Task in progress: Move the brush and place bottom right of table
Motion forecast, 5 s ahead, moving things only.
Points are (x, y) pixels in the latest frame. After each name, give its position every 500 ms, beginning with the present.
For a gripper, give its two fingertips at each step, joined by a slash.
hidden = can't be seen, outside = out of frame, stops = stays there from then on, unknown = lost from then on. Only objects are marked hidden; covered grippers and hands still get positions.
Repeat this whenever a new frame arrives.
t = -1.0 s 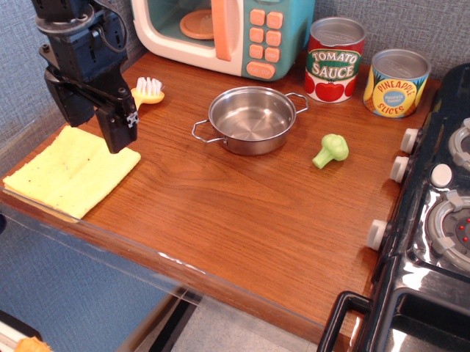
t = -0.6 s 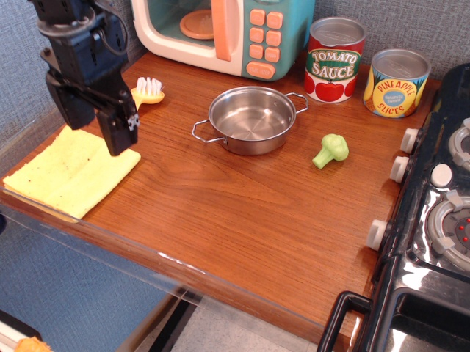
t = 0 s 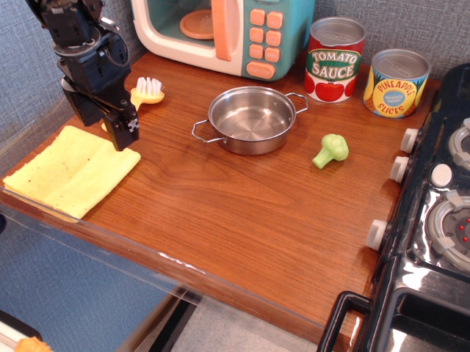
yellow brush with white bristles: (134, 104) (134, 104) (134, 104) (134, 102) (132, 103) (171, 81) (244, 163) (283, 222) (287, 232) stops
black robot gripper: (90, 123)/(123, 148) (96, 111)/(130, 130) (108, 107)/(145, 120) (112, 107)/(142, 117) (116, 112)/(134, 120) (157, 88)/(180, 97) (228, 173)/(255, 185) (264, 233)/(293, 246) (264, 239)/(298, 254) (228, 182)/(281, 201) (183, 121)/(236, 136)

